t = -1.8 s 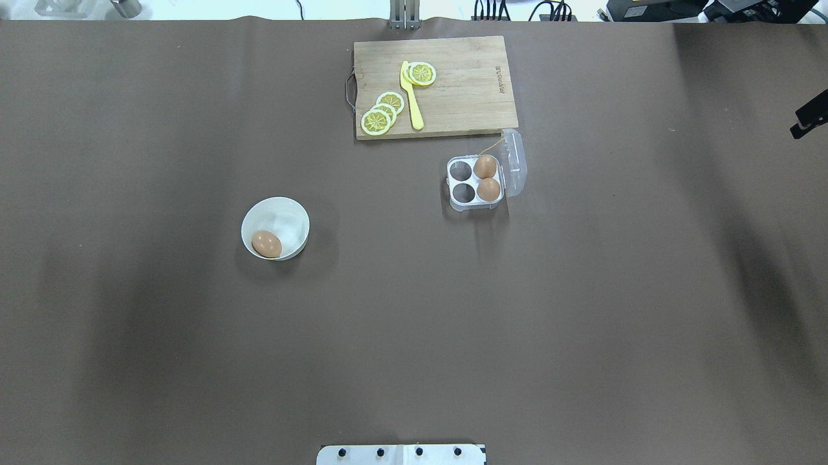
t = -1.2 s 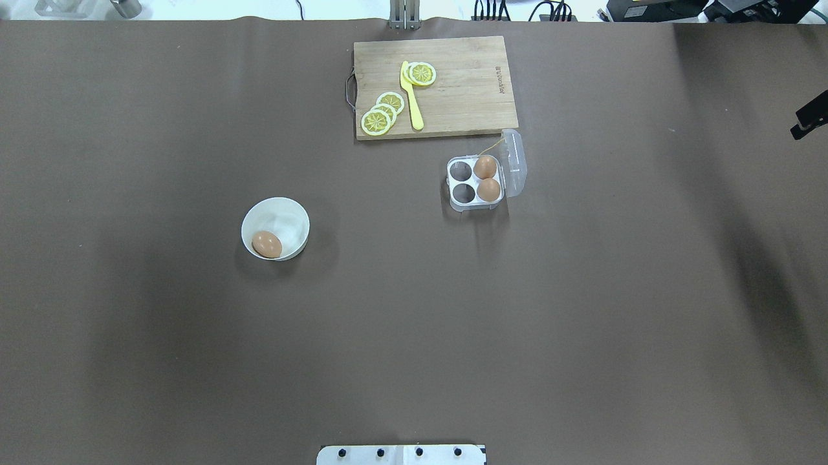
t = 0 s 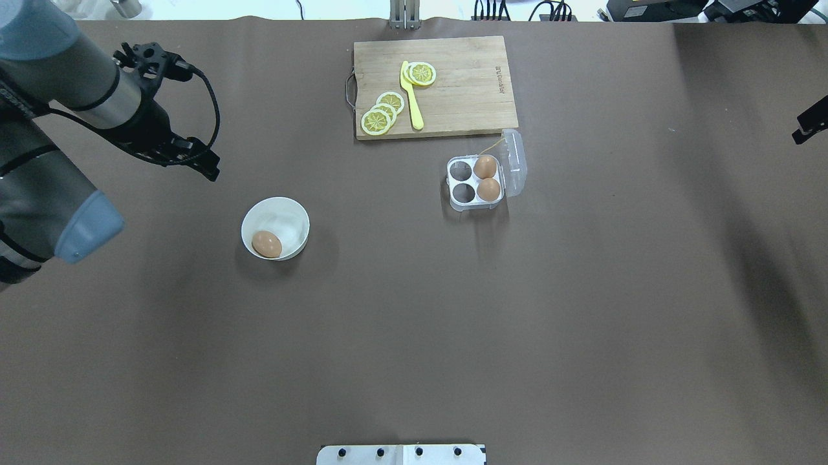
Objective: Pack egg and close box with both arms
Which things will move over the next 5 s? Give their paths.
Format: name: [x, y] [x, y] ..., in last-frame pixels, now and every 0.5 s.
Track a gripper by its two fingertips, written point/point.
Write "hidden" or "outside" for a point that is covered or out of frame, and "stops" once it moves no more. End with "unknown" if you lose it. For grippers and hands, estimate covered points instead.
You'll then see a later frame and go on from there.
robot's left gripper: [170, 163]/[215, 177] [223, 207]/[264, 219] [241, 223]/[281, 236] [249, 220]/[287, 232] [249, 221]/[286, 233] [252, 228]/[289, 240] [250, 230]/[287, 242] [252, 233]/[285, 243] [253, 236]/[285, 246] [258, 239]/[287, 249] [261, 237]/[289, 247]

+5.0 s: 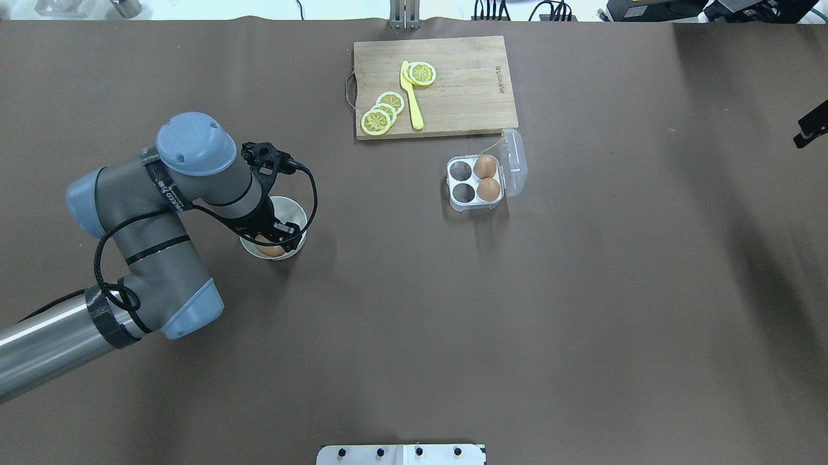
brown egg: [270, 244] [274, 216] [321, 168] [386, 127] [439, 135] [459, 145] [466, 150] [466, 170] [466, 191] stops
robot's left gripper: [261, 237]/[289, 247] [263, 211]/[293, 221] [308, 165]/[339, 170] [373, 124]/[404, 121] [425, 134]/[457, 127] [447, 147]/[478, 136] [451, 151]/[482, 140] [450, 156]/[482, 145] [443, 160]/[488, 145] [433, 158]/[477, 143] [382, 139]/[425, 130]

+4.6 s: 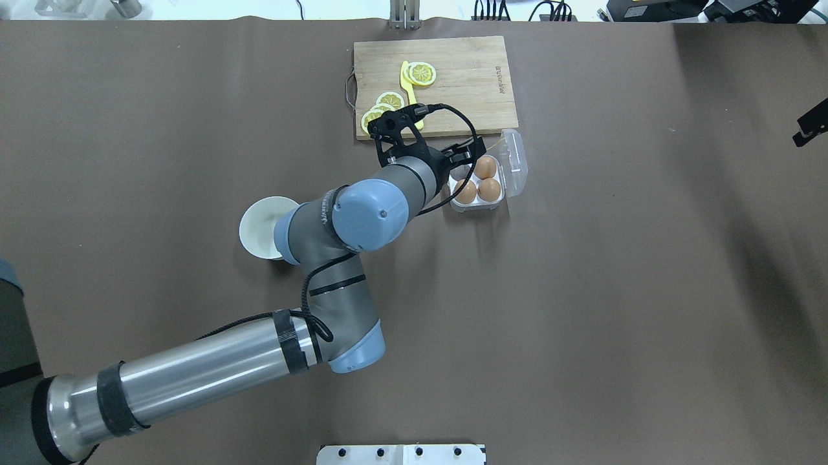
robot's left gripper: [429, 157]/[473, 143] [373, 136]/[416, 127] [268, 106]/[308, 100] [157, 91]/[194, 92] [96, 108]/[133, 112] [53, 123]/[90, 131] [31, 128]/[67, 137] [25, 121]/[61, 131] outside/[27, 140] outside/[15, 144] outside
robot's right gripper: [800, 141]/outside [786, 134]/outside [743, 131]/[790, 121] [722, 130]/[767, 119] [679, 139]/[722, 131] [601, 158]/[639, 152] [584, 155]/[610, 148] [564, 142]/[587, 135] [517, 142]/[541, 135] [491, 153]/[517, 146] [544, 124]/[585, 118]

